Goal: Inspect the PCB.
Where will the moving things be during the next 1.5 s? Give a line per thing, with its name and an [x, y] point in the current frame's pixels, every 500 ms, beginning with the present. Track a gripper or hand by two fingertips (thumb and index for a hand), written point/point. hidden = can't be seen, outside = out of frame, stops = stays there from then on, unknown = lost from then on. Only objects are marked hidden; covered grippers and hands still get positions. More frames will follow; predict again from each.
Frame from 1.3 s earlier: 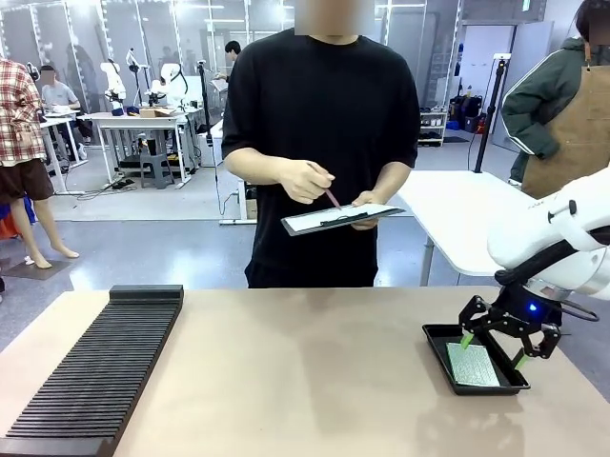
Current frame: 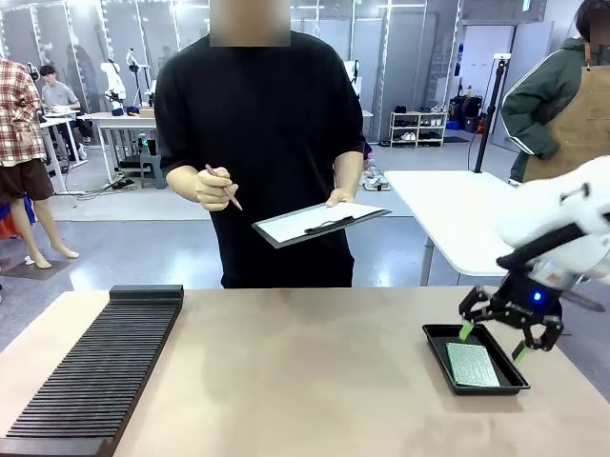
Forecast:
hand on the left: [230, 176]/[232, 185] [225, 176]/[234, 189] [251, 169]/[254, 180] [289, 184]/[292, 193]
hand on the right: [328, 205]/[331, 219] [327, 205]/[331, 221] [327, 202]/[325, 219] [330, 197]/[319, 208]
robot's right gripper: [512, 359]/[465, 338] [593, 281]/[537, 249] outside/[599, 193] outside/[605, 189]

